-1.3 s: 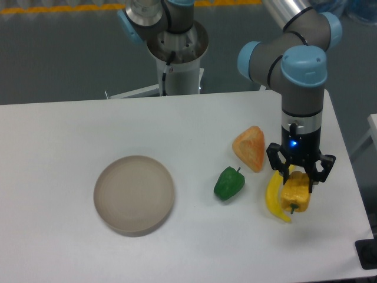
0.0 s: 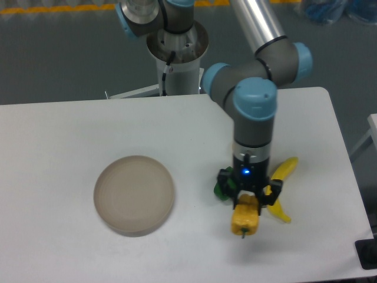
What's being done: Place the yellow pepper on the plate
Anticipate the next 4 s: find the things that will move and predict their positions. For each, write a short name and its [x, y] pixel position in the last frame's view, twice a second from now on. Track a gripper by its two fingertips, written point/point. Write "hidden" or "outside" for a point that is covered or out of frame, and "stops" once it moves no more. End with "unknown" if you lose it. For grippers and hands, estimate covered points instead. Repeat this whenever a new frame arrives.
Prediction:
yellow pepper: [246, 215] [185, 206] [151, 188] [144, 189] stops
gripper: [257, 214]/[240, 210] [186, 201]/[170, 198] [159, 184]/[145, 180] [153, 186]/[140, 182] [152, 188]/[139, 183] [160, 190]/[131, 179] [161, 192]/[131, 182] [210, 192]/[176, 183] [262, 170]/[226, 162]

